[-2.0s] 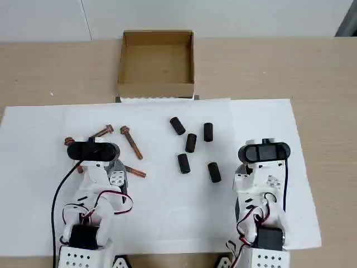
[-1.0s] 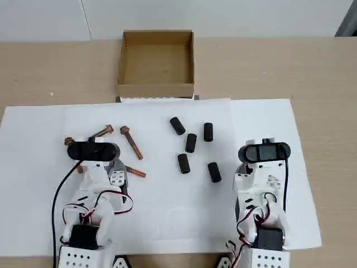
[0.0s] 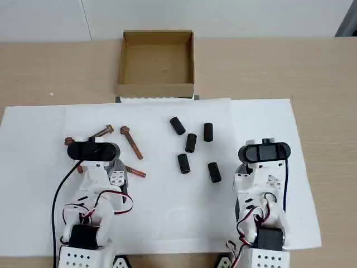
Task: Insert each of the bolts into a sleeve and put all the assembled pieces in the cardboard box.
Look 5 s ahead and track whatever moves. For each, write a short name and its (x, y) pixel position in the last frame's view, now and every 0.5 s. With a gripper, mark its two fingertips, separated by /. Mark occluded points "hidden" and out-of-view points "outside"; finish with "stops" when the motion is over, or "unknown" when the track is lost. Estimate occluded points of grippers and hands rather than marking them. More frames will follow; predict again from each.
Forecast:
left gripper: (108, 151)/(113, 151) (108, 151)/(113, 151) (108, 151)/(113, 151) (108, 151)/(113, 151) (108, 151)/(113, 151) (108, 151)/(113, 151) (108, 151)/(113, 151) (104, 149)/(109, 149) (100, 146)/(106, 146) (80, 144)/(87, 143) (72, 147)/(82, 145)
right gripper: (245, 158)/(251, 157) (245, 158)/(251, 157) (245, 158)/(251, 157) (245, 158)/(251, 157) (245, 158)/(251, 157) (245, 158)/(251, 157) (245, 158)/(251, 157) (248, 159)/(253, 158) (252, 155)/(258, 155) (231, 156)/(240, 155) (220, 163)/(233, 160)

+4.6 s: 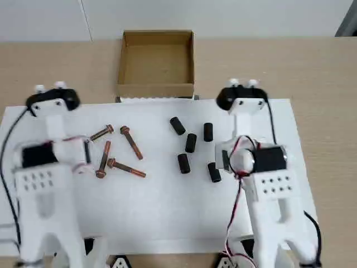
black sleeve: (214, 172) hidden hidden hidden (214, 172) (214, 172) (212, 174) (212, 171) (216, 161) hidden hidden
left gripper: (75, 143)/(83, 142) (71, 147)/(82, 145) (68, 151)/(81, 147) (68, 151)/(81, 148) (68, 152)/(82, 149) (68, 152)/(83, 149) (68, 152)/(83, 149) (67, 151)/(82, 148) (65, 146)/(81, 142) (65, 132)/(88, 126) (57, 127)/(76, 116)
right gripper: (226, 157)/(235, 156) (219, 164)/(233, 161) (211, 171)/(229, 166) (205, 172)/(224, 167) (202, 170)/(222, 165) (204, 171)/(220, 167) (205, 171)/(218, 168) (205, 169)/(218, 165) (213, 159)/(226, 156) (235, 161)/(248, 158) (239, 166)/(252, 163)

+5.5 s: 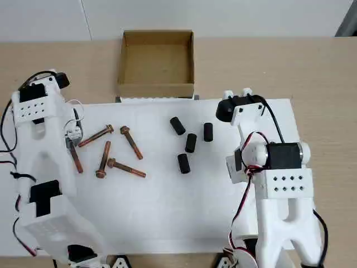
black sleeve: hidden hidden hidden hidden hidden (249, 159) (241, 161) (200, 167) (176, 169) (169, 173) (169, 173)
rusty bolt: (74, 156) (74, 156) (72, 157) (71, 154) (72, 140) (91, 134) (94, 141) (117, 145) (135, 148) (148, 151) (156, 159)
left gripper: (60, 138)/(80, 131) (60, 146)/(77, 138) (63, 152)/(76, 148) (65, 149)/(74, 146) (67, 133)/(77, 131) (86, 131)/(96, 131) (88, 138)/(99, 136) (108, 140)/(118, 135) (123, 144)/(134, 137) (138, 147)/(150, 141) (147, 155)/(158, 150)
right gripper: (237, 167)/(250, 164) (237, 167)/(250, 164) (237, 166)/(250, 164) (237, 166)/(250, 163) (239, 165)/(252, 162) (242, 161)/(256, 160) (234, 162)/(248, 160) (194, 169)/(207, 163) (171, 174)/(183, 166) (165, 178)/(176, 169) (165, 178)/(176, 169)

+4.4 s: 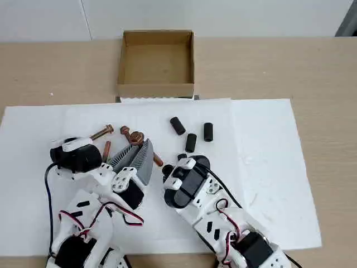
black sleeve: (169, 173) (169, 173) (170, 173) hidden (167, 176) hidden (202, 117) (188, 68) hidden hidden hidden
rusty bolt: (147, 150) (155, 157) (162, 165) hidden (175, 170) (205, 157) hidden (187, 64) hidden hidden hidden
left gripper: (137, 145)/(148, 140) (145, 153)/(156, 148) (153, 161)/(164, 157) (150, 154)/(172, 156) (129, 145)/(146, 146) (95, 143)/(102, 143) (91, 142)/(97, 142) (93, 143)/(99, 143) (94, 144)/(100, 144) stops
right gripper: (165, 178)/(176, 169) (165, 178)/(176, 169) (165, 179)/(176, 170) (164, 180)/(175, 171) (170, 177)/(181, 169) (199, 161)/(212, 155) (195, 120)/(208, 115) (180, 72)/(193, 68) (174, 71)/(189, 66) (168, 71)/(184, 65) (173, 80)/(190, 75)

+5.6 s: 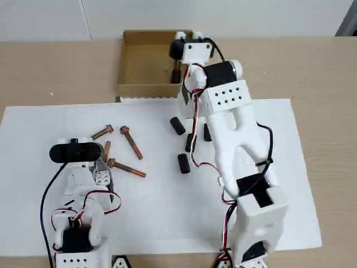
black sleeve: (208, 132) (208, 132) (208, 132) (205, 132) (205, 128) (204, 124) (204, 121) hidden hidden hidden hidden
left gripper: (96, 145)/(102, 145) (96, 145)/(102, 145) (96, 145)/(102, 145) (96, 145)/(102, 145) (96, 145)/(102, 145) (96, 145)/(102, 145) (97, 145)/(102, 145) (100, 145)/(106, 146) (96, 141)/(104, 142) (88, 127)/(100, 131) (89, 118)/(104, 127)
right gripper: (185, 99)/(204, 95) (197, 116)/(216, 113) (199, 129)/(216, 127) (199, 128)/(212, 127) (199, 124)/(212, 123) (198, 120)/(211, 119) (201, 120)/(214, 120) (219, 136)/(231, 137) (238, 162)/(252, 164) (244, 174)/(258, 175) (244, 174)/(258, 175)

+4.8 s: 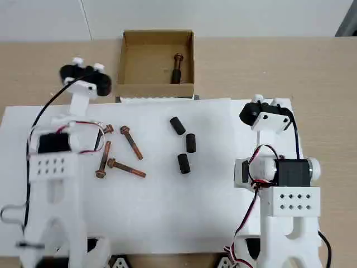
rusty bolt: (96, 136) (96, 136) (96, 136) (97, 138) (99, 141) (99, 141) (98, 142) (99, 141) (97, 133) hidden (125, 96)
left gripper: (86, 117)/(102, 125) (92, 118)/(106, 131) (95, 123)/(105, 135) (95, 121)/(102, 130) (94, 116)/(101, 126) (96, 124)/(105, 136) (100, 133)/(107, 144) (102, 133)/(107, 142) (103, 125)/(108, 133) (109, 95)/(114, 103) (123, 89)/(130, 97)
right gripper: (244, 174)/(258, 175) (244, 174)/(258, 175) (244, 174)/(258, 175) (244, 174)/(258, 175) (244, 174)/(258, 175) (244, 174)/(258, 175) (244, 174)/(258, 175) (244, 174)/(258, 175) (244, 174)/(258, 175) (247, 166)/(261, 167) (251, 165)/(266, 166)

